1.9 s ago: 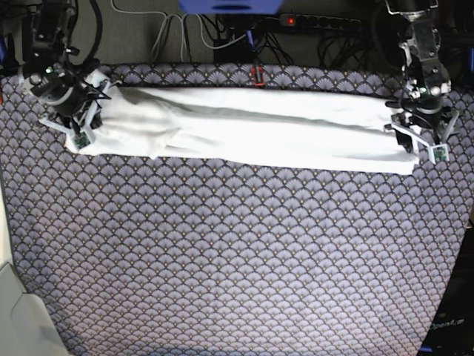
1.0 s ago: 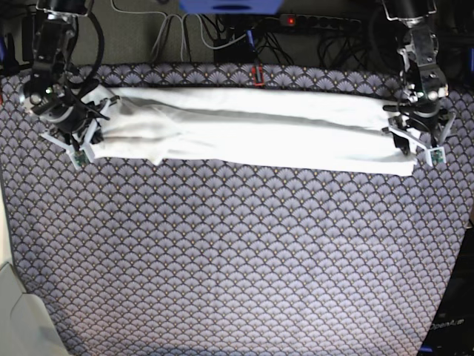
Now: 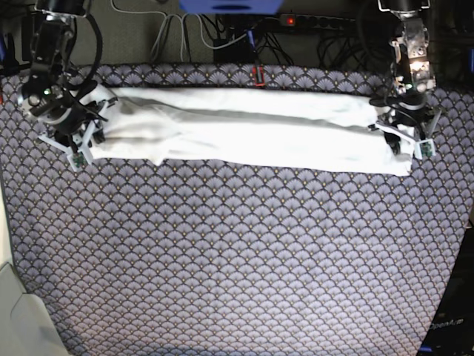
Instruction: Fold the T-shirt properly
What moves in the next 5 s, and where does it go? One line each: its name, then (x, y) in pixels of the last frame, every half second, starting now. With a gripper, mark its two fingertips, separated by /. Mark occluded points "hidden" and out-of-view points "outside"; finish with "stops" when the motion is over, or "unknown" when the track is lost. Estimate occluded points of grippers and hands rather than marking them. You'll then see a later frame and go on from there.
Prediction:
white T-shirt: (246, 128) (246, 128) (246, 128) (246, 128) (246, 128) (246, 128) (246, 128) (239, 130) (224, 129) (206, 127) (202, 126)
robot's left gripper: (408, 142)/(388, 146) (397, 145)/(393, 145) (397, 144)/(394, 145) (406, 142)/(403, 143) (407, 142)/(404, 143) (422, 137)/(396, 146) (408, 141)/(404, 143) (392, 173)/(389, 174) (281, 154)/(277, 153) (225, 140)/(221, 138) (228, 144)/(201, 134)

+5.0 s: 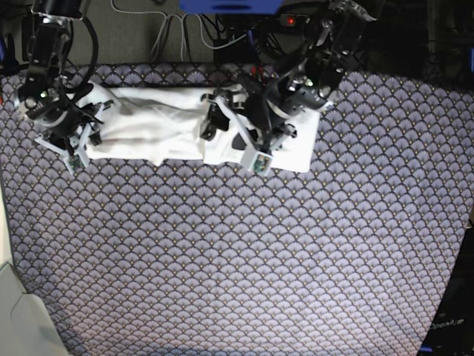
robot's left gripper: (228, 144)/(201, 134) (257, 156)/(249, 154) (301, 137)/(299, 137) (301, 142)/(299, 142) (301, 141)/(299, 141) (300, 146)/(297, 145) (300, 146)/(297, 145) (336, 143)/(334, 143) (358, 133)/(355, 133) stops
robot's right gripper: (99, 140)/(88, 146) (92, 142)/(70, 152) (81, 134)/(58, 142) (86, 124)/(63, 130) (88, 116)/(66, 120) (92, 116)/(71, 119) (84, 119)/(82, 119) (81, 139)/(79, 139) (86, 129)/(71, 133) (92, 120)/(67, 127) (90, 118)/(66, 122)

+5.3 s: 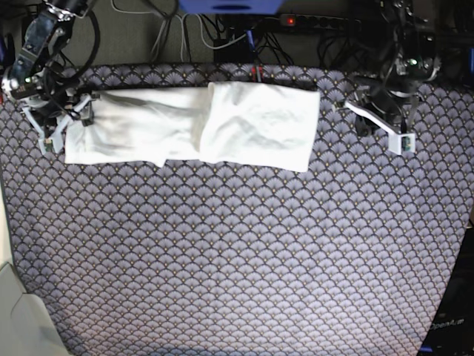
white T-shirt: (195, 126) (197, 127) (208, 127) (223, 128) (245, 129) (251, 130) (255, 129) (258, 129) stops
robot's left gripper: (358, 133)/(356, 133) (358, 133)/(356, 133) (368, 132)/(365, 132) (408, 121)/(405, 121) (435, 116)/(433, 117) (434, 116)/(432, 116) (434, 115)/(431, 116) (434, 116)/(432, 116) (433, 115)/(431, 116) (429, 110)/(427, 111) (427, 101)/(425, 101)
robot's right gripper: (92, 119)/(67, 122) (91, 118)/(88, 119) (97, 126)/(93, 127) (152, 131)/(149, 133) (208, 135)/(204, 137) (266, 125)/(264, 128) (301, 116)/(299, 118) (309, 116)/(296, 132) (304, 122)/(293, 139) (299, 109)/(296, 114) (338, 100)/(335, 105)

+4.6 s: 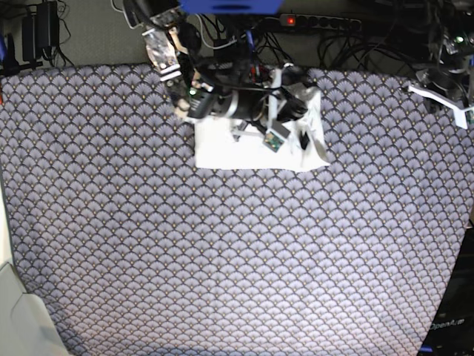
white T-shirt: (260, 128) (261, 128) (261, 128) (261, 128) (256, 132) (244, 144) (225, 154) (224, 158) stops
robot's left gripper: (429, 110)/(427, 111) (423, 101)/(421, 101) (360, 88)/(358, 87) (321, 90)/(319, 89) (317, 101)/(315, 100) (303, 143)/(301, 143) (269, 199)/(267, 199) (323, 215)/(321, 215) (301, 179)/(299, 179) (258, 200)/(256, 200) (293, 228)/(291, 228)
robot's right gripper: (305, 108)/(301, 112) (337, 98)/(335, 103) (282, 123)/(279, 128) (235, 120)/(231, 125) (212, 124)/(209, 128) (163, 148)/(158, 151) (155, 141)/(150, 144) (153, 149)/(149, 152) (167, 140)/(163, 143) (186, 113)/(182, 116) (159, 127)/(155, 130)

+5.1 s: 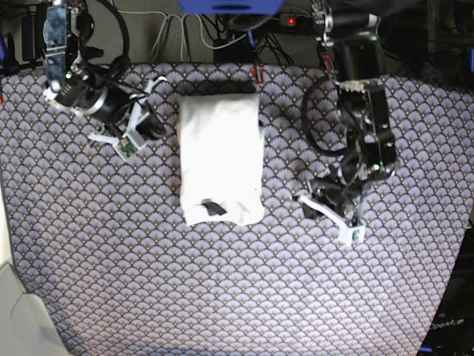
robot's left gripper: (304, 216)/(302, 216) (307, 186)/(305, 186) (253, 207)/(251, 206) (247, 210)/(245, 210) (254, 219)/(252, 219) (275, 235)/(273, 235) (353, 155)/(351, 154) (357, 85)/(355, 84) (352, 87)/(352, 87) (339, 40)/(339, 40) (343, 26)/(343, 26)
robot's right gripper: (163, 132)/(159, 135) (220, 134)/(217, 138) (219, 123)/(215, 127) (217, 123)/(213, 126) (215, 115)/(212, 118) (214, 111)/(210, 115) (173, 102)/(169, 105) (116, 57)/(112, 60) (123, 8)/(119, 9) stops

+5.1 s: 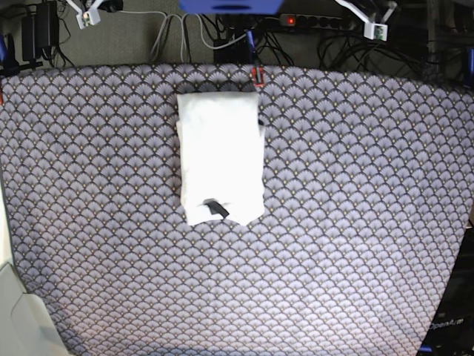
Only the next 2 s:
robot's left gripper: (342, 25)/(342, 25) (324, 20)/(324, 20) (316, 11)/(316, 11) (320, 8)/(320, 8) (327, 16)/(327, 16)
robot's right gripper: (122, 8)/(118, 9) (129, 11)/(126, 11) (150, 6)/(146, 7) (150, 13)/(146, 14) (157, 13)/(154, 14)

